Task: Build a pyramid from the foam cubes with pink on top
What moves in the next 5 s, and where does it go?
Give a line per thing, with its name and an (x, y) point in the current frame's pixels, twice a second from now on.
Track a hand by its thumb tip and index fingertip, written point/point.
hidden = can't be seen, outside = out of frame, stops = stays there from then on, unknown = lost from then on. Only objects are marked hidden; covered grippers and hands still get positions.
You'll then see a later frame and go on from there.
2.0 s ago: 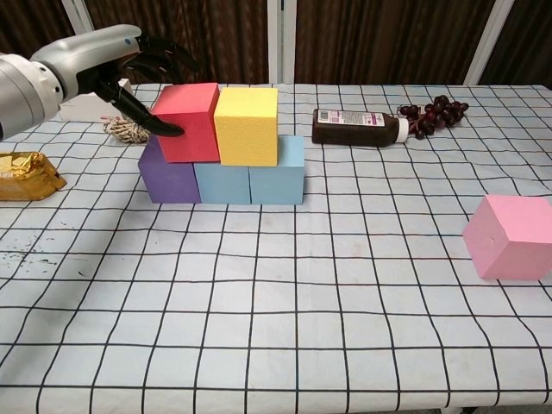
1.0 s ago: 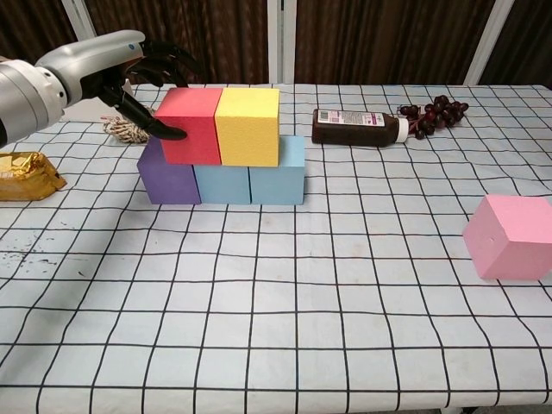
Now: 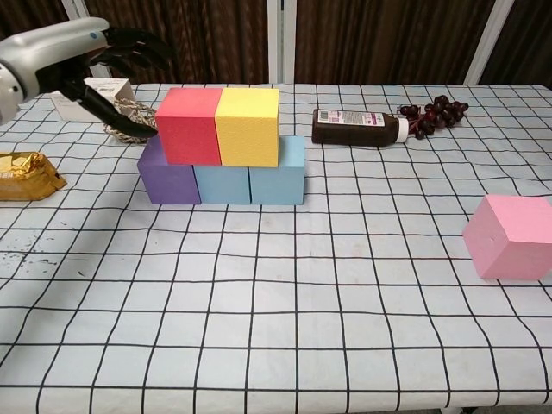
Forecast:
red foam cube: (190, 126) (190, 126) (190, 126) (191, 126) (196, 126) (203, 125) stops
yellow foam cube: (248, 127) (248, 127) (248, 127) (249, 127) (254, 126) (261, 125) stops
purple foam cube: (171, 169) (171, 169) (171, 169) (172, 169) (177, 169) (183, 168) stops
light blue foam cube: (223, 169) (223, 169) (223, 169) (224, 169) (230, 169) (236, 168) stops
light blue foam cube: (277, 170) (277, 170) (277, 170) (278, 170) (282, 169) (288, 168) stops
left robot hand: (156, 133)/(173, 55) (78, 160)/(86, 85) (121, 161)/(126, 87) (134, 167)/(141, 95) (147, 164)/(156, 93) (154, 163)/(162, 92) (155, 164)/(163, 94) (126, 164)/(134, 91) (86, 161)/(95, 83) outside outside

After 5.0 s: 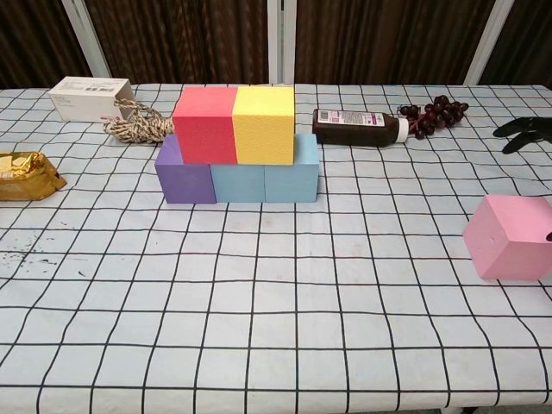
pink foam cube: (515, 237) (515, 237) (512, 218) (462, 36) (331, 18) (269, 41) (246, 56) (227, 59) (221, 63) (219, 66) (216, 66)
right robot hand: (547, 238)/(505, 152) (536, 260)/(495, 188) (525, 235)/(507, 183) (480, 45)/(466, 4) (339, 11)/(329, 2) (270, 39)/(268, 14) (247, 57)/(248, 28) (227, 60)/(233, 31) (219, 66)/(227, 36) (217, 68)/(225, 38) (213, 68)/(222, 38)

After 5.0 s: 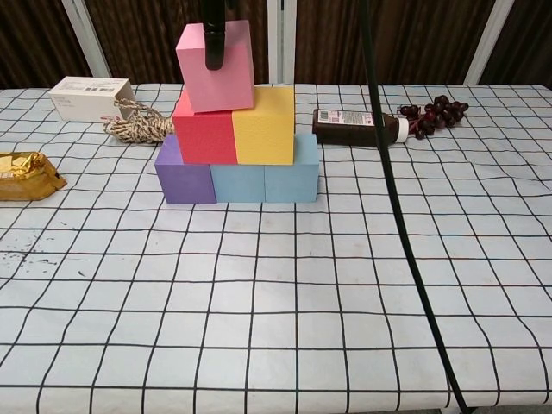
right robot hand: (213, 68)/(222, 38) (215, 75)/(223, 44) (215, 70)/(223, 40) (213, 66)/(223, 36) (208, 69)/(220, 38) (206, 74)/(219, 42) (208, 76)/(224, 37) (210, 81)/(231, 29) (216, 86)/(237, 23) (224, 71)/(243, 10) (253, 30)/(272, 0)

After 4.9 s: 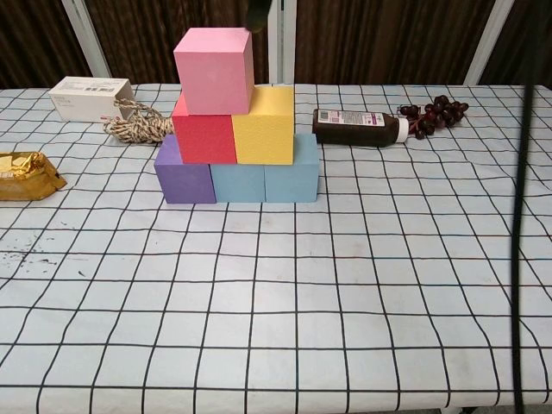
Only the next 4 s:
right robot hand: (253, 30)/(272, 0) outside (413, 144)/(396, 66) (342, 161)/(334, 81) (319, 159)/(310, 78) (314, 156)/(303, 76) (329, 137)/(318, 51) outside outside

